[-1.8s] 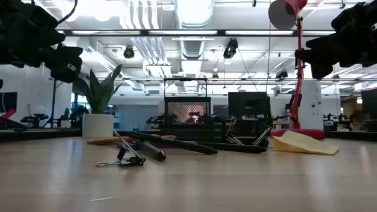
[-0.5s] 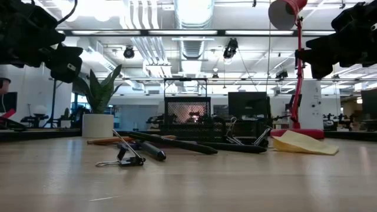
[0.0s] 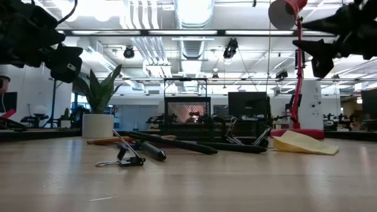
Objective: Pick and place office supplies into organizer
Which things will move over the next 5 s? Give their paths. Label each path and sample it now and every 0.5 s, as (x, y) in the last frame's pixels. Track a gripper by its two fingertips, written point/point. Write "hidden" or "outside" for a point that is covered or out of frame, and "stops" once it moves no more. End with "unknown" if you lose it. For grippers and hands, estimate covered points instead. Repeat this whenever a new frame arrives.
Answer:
robot's left gripper: (79, 61)/(65, 52) (83, 58)/(70, 49) outside outside outside outside (111, 13)/(111, 13) (117, 27)/(116, 25) (122, 38)/(121, 28) (104, 48)/(103, 37) (81, 55)/(79, 45)
robot's right gripper: (298, 28)/(291, 42) (290, 13)/(284, 29) (272, 7)/(268, 24) (232, 25)/(234, 40) (225, 41)/(228, 56) (235, 49)/(241, 61) (265, 58)/(271, 68) (305, 56)/(308, 68) (362, 81)/(351, 93) (275, 79)/(271, 89) (246, 93)/(239, 90)

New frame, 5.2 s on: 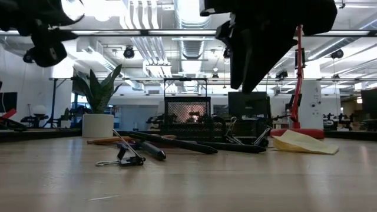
black binder clip: (233, 140) (233, 140) (233, 140) (230, 127) (226, 114) (223, 101) (192, 106) (175, 116) (175, 127) (187, 135) (187, 135)
robot's left gripper: (77, 45)/(75, 35) (77, 53)/(76, 43) (79, 56)/(79, 47) (79, 57)/(79, 48) (80, 58)/(81, 49) (80, 58)/(81, 49) (81, 57)/(81, 47) (81, 57)/(81, 48) (80, 56)/(80, 47) (79, 59)/(79, 50) (75, 59)/(75, 50)
robot's right gripper: (242, 94)/(233, 90) (235, 105)/(226, 102) (243, 123)/(233, 119) (233, 125)/(230, 123) (240, 132)/(239, 131) (218, 92)/(218, 92) (181, 98)/(182, 98) (175, 116)/(176, 116) (184, 124)/(184, 124) (174, 120)/(185, 121) (256, 113)/(265, 113)

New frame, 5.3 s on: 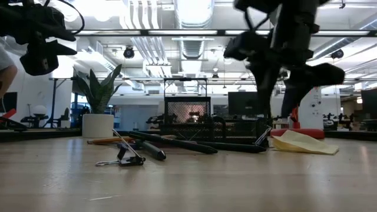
black binder clip: (262, 139) (260, 139) (258, 140) (258, 140) (258, 140) (258, 140) (236, 119) (214, 99) (189, 110) (177, 122) (180, 122)
robot's right gripper: (261, 113)/(280, 119) (260, 133)/(278, 140) (249, 132)/(265, 137) (253, 134)/(262, 137) (252, 134)/(262, 137) (251, 132)/(258, 134) (256, 134)/(257, 134) (229, 102)/(229, 102) (193, 98)/(193, 98) (170, 111)/(170, 111) (175, 110)/(175, 110)

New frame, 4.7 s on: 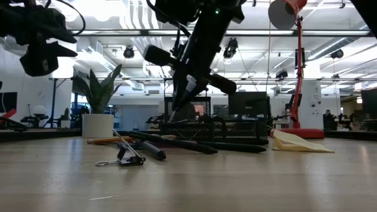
black binder clip: (177, 122) (181, 122) (180, 133) stops
black pen: (227, 147) (227, 147) (227, 147) (227, 147) (227, 147) (227, 147) (231, 146) (230, 145) (161, 104) (170, 52) (176, 77)
black click pen: (173, 143) (173, 143) (173, 143) (173, 143) (173, 143) (173, 143) (173, 143) (173, 143) (111, 149) stops
dark grey pen: (150, 150) (150, 150) (150, 150) (150, 150) (150, 150) (150, 150) (150, 150) (150, 150) (130, 153) stops
robot's left gripper: (75, 61)/(75, 52) (75, 61)/(75, 52) (74, 62)/(74, 53) (70, 61)/(69, 51) (70, 61)/(69, 51) (70, 60)/(70, 50) (71, 59)/(70, 49) (71, 53)/(70, 43) (69, 45)/(66, 34) stops
robot's right gripper: (174, 111)/(174, 111) (174, 110)/(174, 110) (165, 117)/(169, 118) (187, 98)/(197, 102) (207, 134)/(222, 135) (201, 144)/(215, 144) (204, 150)/(215, 149) (206, 151)/(207, 151) (140, 93)/(142, 94) (166, 42)/(168, 43) (184, 75)/(185, 75)

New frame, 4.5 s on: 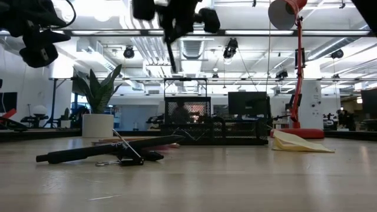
large black binder clip: (126, 155) (126, 155) (126, 155) (126, 155) (126, 155) (126, 155) (126, 155) (127, 156) (131, 156) (138, 156) (147, 156)
black pen: (170, 52) (176, 77) (182, 101) (185, 116) stops
robot's right gripper: (166, 42)/(168, 43) (184, 75)/(185, 75) (181, 92)/(188, 91) (143, 85)/(156, 88) (131, 91)/(143, 96) (145, 129)/(147, 126) (139, 127)/(141, 125) (99, 126)/(105, 124) (111, 149)/(113, 144) (112, 155)/(112, 149) (116, 160)/(116, 155)

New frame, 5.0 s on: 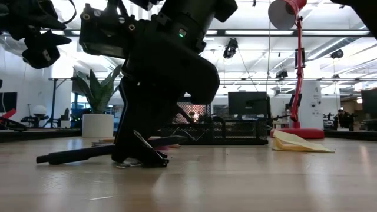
black click pen: (112, 150) (130, 111) (148, 72) (184, 60) (179, 67) (179, 76) (187, 88) (189, 98) (185, 107) (181, 112) hidden
robot's left gripper: (69, 47)/(66, 37) (69, 47)/(66, 37) (70, 47)/(66, 37) (69, 46)/(66, 36) (67, 42)/(63, 32) (67, 40)/(62, 29) (68, 34)/(64, 23) (68, 34)/(64, 23) (69, 35)/(64, 24) (69, 38)/(64, 27) (68, 41)/(64, 30)
robot's right gripper: (116, 160)/(116, 155) (108, 154)/(109, 153) (112, 58)/(114, 59) (188, 57)/(190, 58) (184, 66)/(186, 67) (176, 76)/(179, 76) (182, 84)/(185, 84) (185, 90)/(188, 90) (180, 80)/(188, 77) (152, 99)/(160, 98) (167, 133)/(172, 133)

